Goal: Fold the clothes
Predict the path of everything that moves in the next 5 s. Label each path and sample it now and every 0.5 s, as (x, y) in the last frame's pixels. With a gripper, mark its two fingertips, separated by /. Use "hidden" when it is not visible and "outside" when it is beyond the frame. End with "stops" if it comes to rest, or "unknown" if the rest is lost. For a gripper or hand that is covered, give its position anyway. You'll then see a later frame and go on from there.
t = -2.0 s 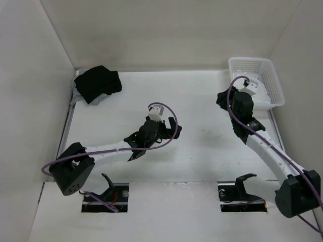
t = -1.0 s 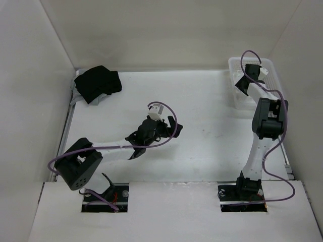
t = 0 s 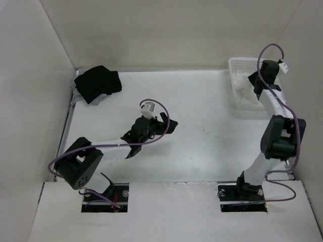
white tank top: (251, 89) (217, 117) (184, 145) (153, 171) (153, 171) (153, 171) (163, 163) (177, 158) (178, 157) (178, 115) (171, 115)
robot's left gripper: (163, 122)/(177, 122) (150, 112)/(164, 110) (129, 113)/(142, 107) (136, 132)/(144, 129) (140, 136)/(147, 134) (143, 135)/(150, 133) (143, 136)/(151, 134) (144, 138)/(153, 136) (159, 142)/(163, 142) (163, 120)/(164, 120) (137, 58)/(139, 58)
robot's right gripper: (253, 77)/(253, 77) (233, 51)/(233, 51) (177, 112)/(177, 112) (184, 135)/(185, 135) (163, 150)/(166, 150) (161, 150)/(164, 150) (167, 142)/(167, 142) (204, 123)/(204, 123) (205, 128)/(205, 128) (204, 120)/(204, 120) (209, 133)/(209, 133)

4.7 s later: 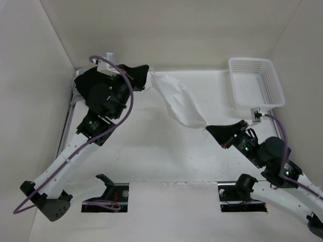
white tank top: (178, 101) (168, 122) (158, 143) (154, 152) (156, 150) (160, 136) (168, 121) stops
robot's left gripper: (146, 65)/(148, 65) (132, 46)/(134, 46) (169, 86)/(181, 87) (139, 124)/(152, 122) (129, 151)/(134, 149) (146, 109)/(147, 109) (146, 108)/(157, 107) (131, 137)/(138, 134) (139, 138)/(141, 138) (129, 137)/(140, 133) (133, 142)/(140, 140)
robot's right gripper: (207, 125)/(207, 125) (191, 153)/(191, 153) (195, 149)/(195, 149) (194, 142)/(194, 142) stops

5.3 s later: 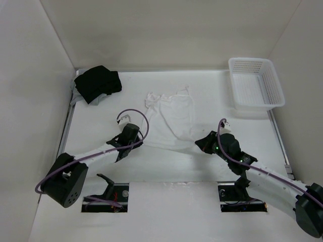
white tank top: (169, 120) (167, 124) (167, 124) (167, 124) (166, 125) (166, 138) (166, 99) (165, 102) (161, 138) (159, 131) (159, 125)
robot's left gripper: (138, 140)/(140, 139) (127, 140)/(137, 137) (130, 150)/(139, 147) (139, 144)/(140, 143) (121, 99)/(122, 99) (132, 103)/(133, 103) (132, 63)/(133, 62) (134, 124)/(135, 124) (130, 145)/(131, 145) (126, 116)/(127, 115) (121, 109)/(127, 102)
robot's right gripper: (196, 141)/(196, 141) (196, 142)/(196, 142) (196, 143)/(196, 143) (197, 143)/(197, 143) (222, 117)/(222, 117) (202, 112)/(202, 112) (204, 66)/(204, 66) (200, 128)/(200, 128) (193, 160)/(193, 160) (193, 114)/(193, 114) (184, 105)/(187, 107)

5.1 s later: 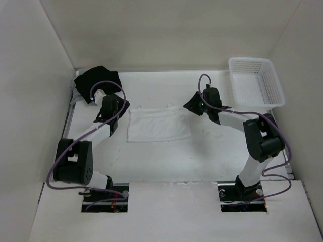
white tank top: (159, 125) (159, 125) (159, 125) (159, 124) (160, 127) (162, 141) (163, 141) (162, 129) (161, 136) (162, 140) (163, 142)
robot's left gripper: (122, 109)/(127, 102) (125, 139)/(132, 134) (126, 142)/(130, 139) (128, 139)/(130, 138) (125, 126)/(126, 125) (121, 121)/(122, 121) (130, 121)/(131, 120) (131, 113)/(132, 112) (127, 135)/(128, 134) (123, 137)/(126, 134) (158, 136)/(163, 135)
robot's right gripper: (184, 106)/(188, 109) (192, 134)/(195, 135) (188, 134)/(191, 136) (190, 136)/(190, 136) (193, 132)/(193, 132) (200, 133)/(200, 133) (194, 124)/(194, 124) (195, 124)/(195, 124) (191, 145)/(191, 145) (186, 158)/(190, 159) (189, 149)/(189, 149)

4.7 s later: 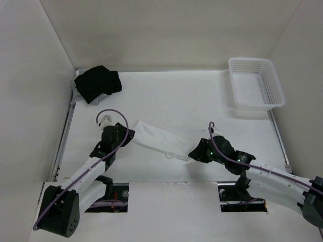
robot's left gripper: (130, 134)/(134, 131) (159, 138)/(163, 137) (152, 134)/(157, 133) (148, 128)/(153, 127) (142, 127)/(147, 125) (137, 126)/(143, 123) (126, 122)/(132, 118) (147, 134)/(154, 132) (138, 144)/(149, 141) (140, 138)/(149, 134) (138, 135)/(145, 133)
robot's right gripper: (189, 155)/(191, 155) (190, 148)/(190, 148) (189, 149)/(194, 151) (190, 152)/(194, 154) (197, 147)/(197, 147) (177, 131)/(177, 131) (143, 132)/(149, 132) (168, 139)/(169, 139) (187, 145)/(194, 145) (188, 141)/(188, 141) (169, 133)/(172, 133)

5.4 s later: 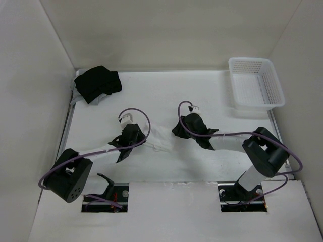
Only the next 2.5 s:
robot's left gripper: (140, 137)/(144, 135) (141, 136)/(142, 135) (140, 135)/(143, 134) (157, 127)/(158, 126) (154, 123)/(156, 122) (137, 118)/(151, 113)
robot's right gripper: (173, 130)/(176, 131) (175, 131)/(175, 131) (174, 128)/(177, 129) (171, 140)/(171, 140) (171, 144)/(171, 144) (171, 132)/(177, 132)

